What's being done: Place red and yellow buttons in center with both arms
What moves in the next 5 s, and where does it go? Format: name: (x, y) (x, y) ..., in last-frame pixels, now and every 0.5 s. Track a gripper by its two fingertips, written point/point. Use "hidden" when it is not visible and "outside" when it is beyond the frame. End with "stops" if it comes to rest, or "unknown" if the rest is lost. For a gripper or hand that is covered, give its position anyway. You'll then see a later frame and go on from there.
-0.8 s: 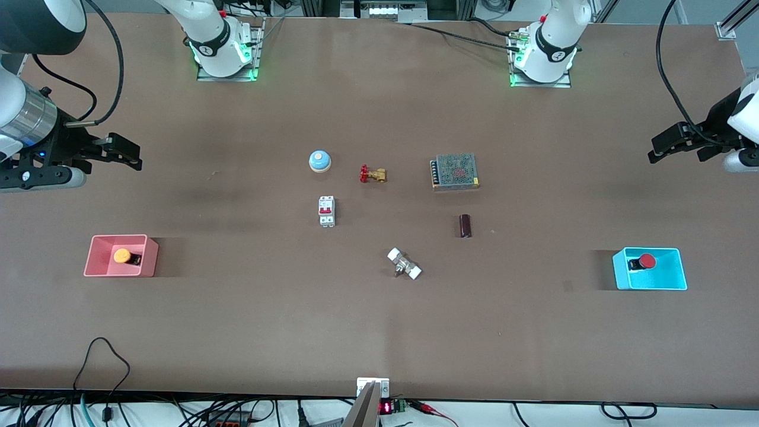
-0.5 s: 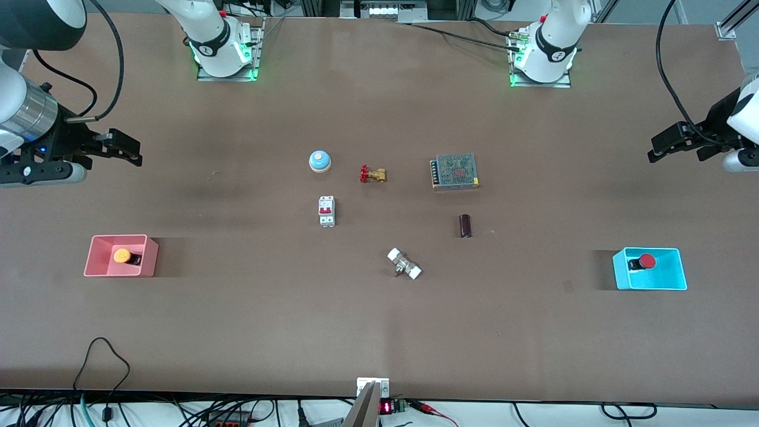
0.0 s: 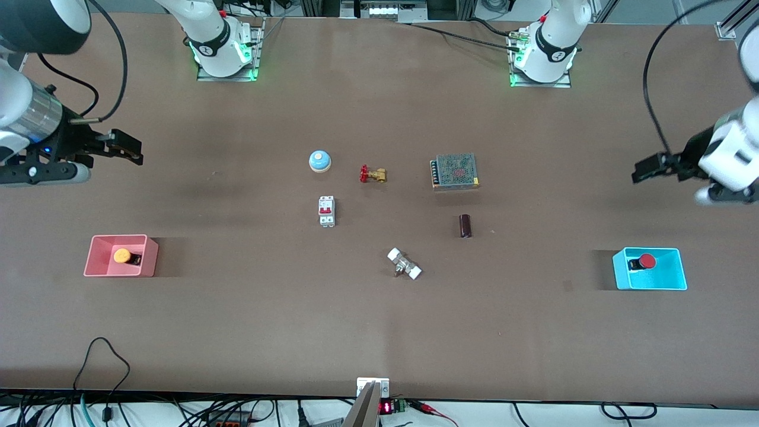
yellow push button: (127, 256) (127, 256) (127, 256) (127, 256) (127, 256) (127, 256) (127, 256) (127, 256) (127, 256) (125, 253) (140, 232)
robot's left gripper: (634, 179)/(676, 178) (627, 237)/(662, 233) (642, 269)/(674, 264) (637, 270)/(669, 268) (635, 268)/(667, 268) (634, 267)/(666, 266) (632, 265)/(663, 266) (634, 264)/(666, 266) (633, 263)/(663, 265) (635, 264)/(652, 265) (645, 266)/(657, 267)
robot's right gripper: (93, 164)/(139, 161) (79, 211)/(123, 207) (73, 251)/(113, 245) (83, 263)/(122, 257) (92, 261)/(128, 255) (96, 262)/(132, 255) (103, 264)/(133, 257) (109, 264)/(132, 259) (113, 263)/(129, 260) (114, 259)/(129, 255) (104, 233)/(121, 228)

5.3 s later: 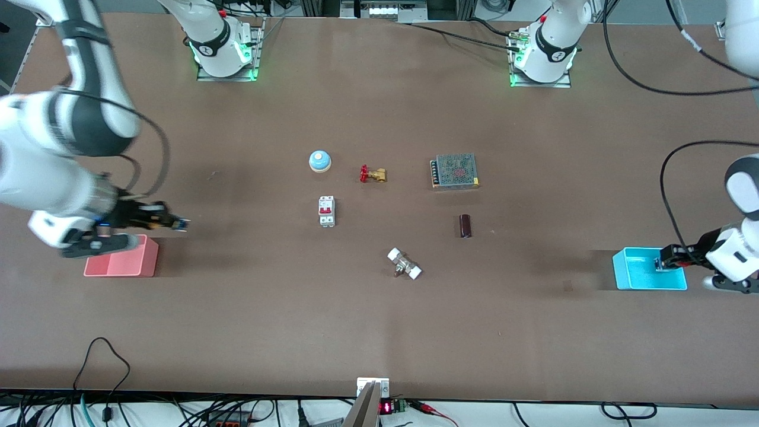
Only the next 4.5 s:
yellow push button: (171, 222) (235, 227) (247, 218) (259, 214) stops
red push button: (671, 262) (600, 232) (553, 222) (542, 224) stops
robot's left gripper: (663, 263)/(677, 264) (597, 233)/(609, 233) (544, 221)/(556, 221) (534, 227)/(546, 227) (530, 228)/(544, 228) (543, 240)/(576, 240) (615, 242)/(654, 237) (657, 218)/(703, 214) (654, 207)/(700, 202) (656, 188)/(703, 184)
robot's right gripper: (148, 226)/(165, 223) (221, 228)/(236, 227) (231, 220)/(246, 220) (248, 219)/(262, 220) (251, 220)/(266, 220) (248, 220)/(269, 221) (211, 221)/(247, 226) (74, 185)/(118, 190) (54, 152)/(101, 153) (53, 150)/(99, 151)

